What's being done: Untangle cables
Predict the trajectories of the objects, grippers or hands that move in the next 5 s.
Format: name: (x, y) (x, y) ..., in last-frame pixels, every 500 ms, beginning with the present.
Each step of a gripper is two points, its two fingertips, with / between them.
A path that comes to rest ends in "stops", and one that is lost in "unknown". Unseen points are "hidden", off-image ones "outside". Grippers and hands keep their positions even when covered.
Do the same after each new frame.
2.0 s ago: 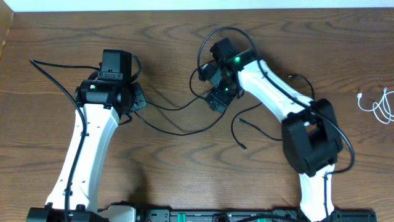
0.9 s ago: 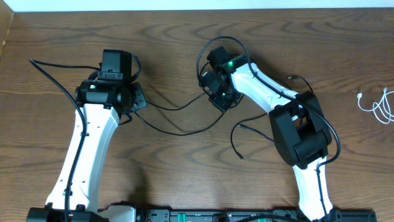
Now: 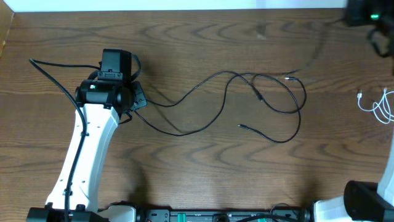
short black cable: (294, 70) (337, 79) (348, 87) (356, 94) (356, 94) (356, 94) (356, 94) (357, 94) (360, 94) hidden hidden
white cable: (380, 107) (380, 107) (380, 109) (379, 110) (379, 110) (379, 110) (379, 110) (379, 110) (381, 109) (389, 105) hidden
robot's right gripper: outside outside outside (344, 58)/(355, 62) (308, 65)/(318, 71) (312, 65)/(321, 72) (299, 72)/(308, 78) (300, 78)/(304, 81) (318, 80)/(318, 80) outside outside

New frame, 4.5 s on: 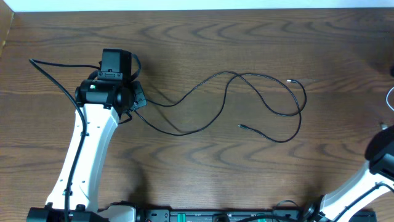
long black cable: (225, 102) (225, 102) (225, 102) (226, 102) (226, 102) (227, 102) (224, 102) (222, 102) (221, 105) (220, 110) (226, 108)
short black cable: hidden hidden (363, 117) (365, 117) (369, 117) (372, 117) stops
robot's left gripper: (129, 100)/(130, 100) (129, 100)/(130, 100) (129, 101)/(130, 100) (129, 100)/(130, 100) (144, 83)/(146, 83) (148, 93)/(148, 92) (144, 93)/(146, 93) (118, 87)/(138, 81) (122, 91)/(142, 85) stops
robot's right gripper: outside outside (355, 74)/(366, 83) (278, 81)/(293, 79) (222, 100)/(239, 99) (216, 90)/(234, 91) (236, 78)/(260, 63) (239, 79)/(251, 54) (237, 90)/(244, 68) (238, 89)/(242, 80) (244, 85)/(244, 85)

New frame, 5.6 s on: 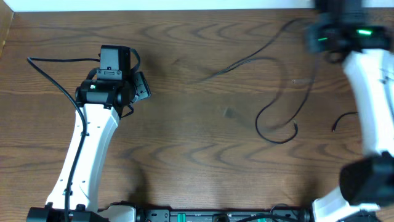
long black cable: (271, 77) (343, 76) (364, 82) (364, 84) (364, 85) stops
robot's left gripper: (122, 92)/(142, 85) (122, 92)/(142, 86) (122, 92)/(142, 86) (122, 92)/(142, 86) (123, 91)/(143, 85) (123, 91)/(143, 85) (136, 87)/(157, 82) (148, 111)/(172, 111) (140, 121)/(165, 120) (126, 131)/(159, 130) (125, 131)/(159, 131)
robot's right gripper: (318, 34)/(318, 34) outside outside (391, 91)/outside (381, 91)/outside outside (348, 79)/(370, 88) (287, 83)/(315, 81) (276, 105)/(305, 104) (290, 117)/(323, 114) (290, 125)/(323, 123)

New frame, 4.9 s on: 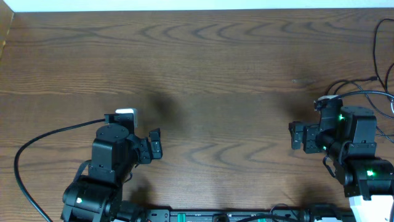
robot's left gripper: (125, 131)/(159, 131) (125, 131)/(159, 131) (125, 131)/(158, 131) (125, 131)/(159, 131) (124, 131)/(158, 131) (124, 131)/(158, 131) (124, 131)/(158, 131) (124, 131)/(158, 131) (107, 130)/(141, 125) (105, 125)/(138, 120) (107, 123)/(141, 121)
robot's right gripper: (290, 125)/(323, 122) (291, 127)/(325, 124) (308, 120)/(350, 114) (310, 117)/(356, 113) (296, 123)/(333, 120) stops

